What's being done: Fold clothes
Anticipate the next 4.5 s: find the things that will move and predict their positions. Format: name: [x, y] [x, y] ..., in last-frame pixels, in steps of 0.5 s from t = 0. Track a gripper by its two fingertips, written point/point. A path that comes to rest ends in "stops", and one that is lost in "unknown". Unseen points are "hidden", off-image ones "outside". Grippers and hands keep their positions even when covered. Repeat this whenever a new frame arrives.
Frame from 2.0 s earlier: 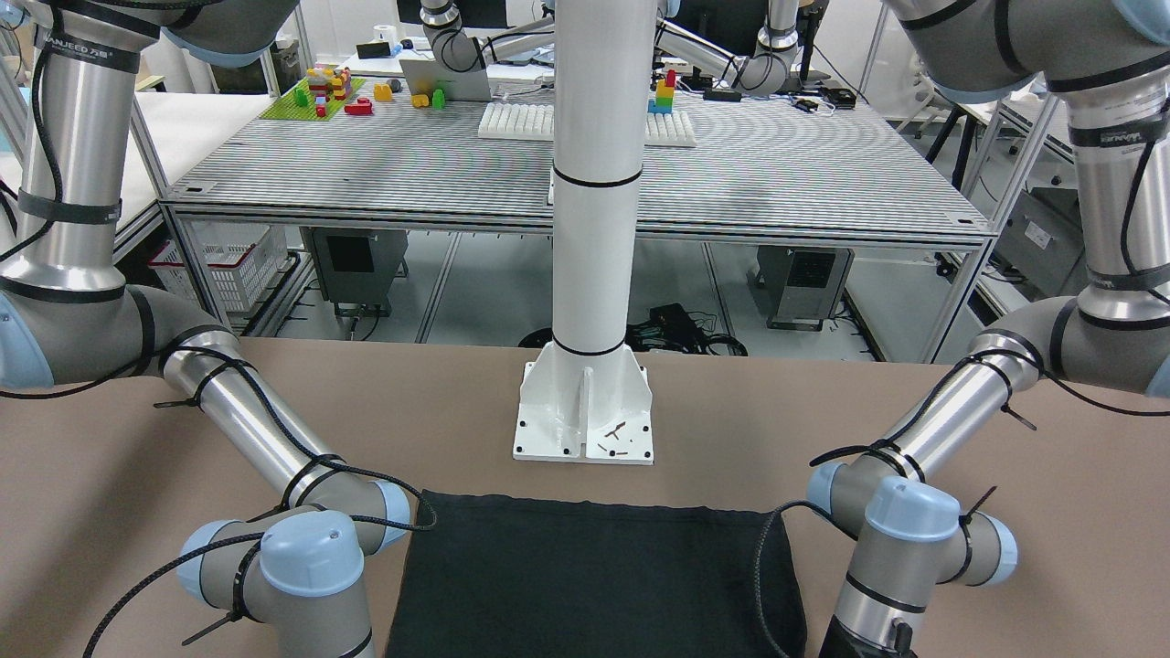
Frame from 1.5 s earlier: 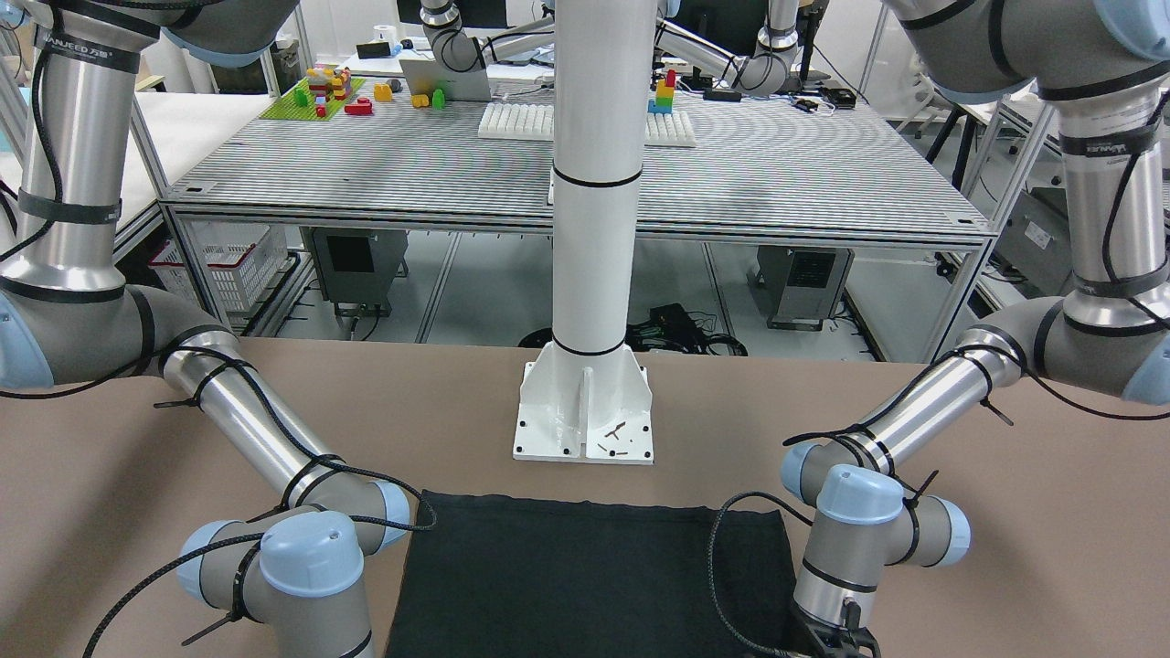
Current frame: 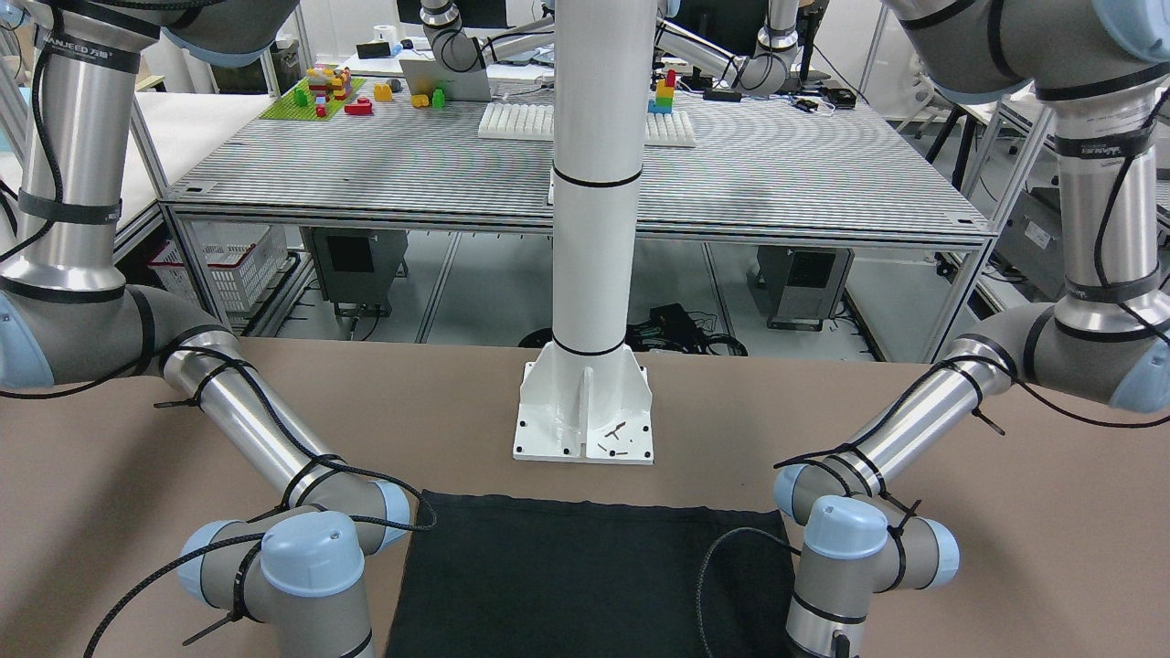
black cloth: [596, 583] [606, 585] [616, 586] [623, 588] stops
left gripper: outside outside outside outside outside outside outside outside [396, 570]/[458, 551] [394, 522]/[449, 508]
right gripper: outside outside outside outside outside outside outside outside [857, 622]/[917, 635] [843, 587]/[898, 602]

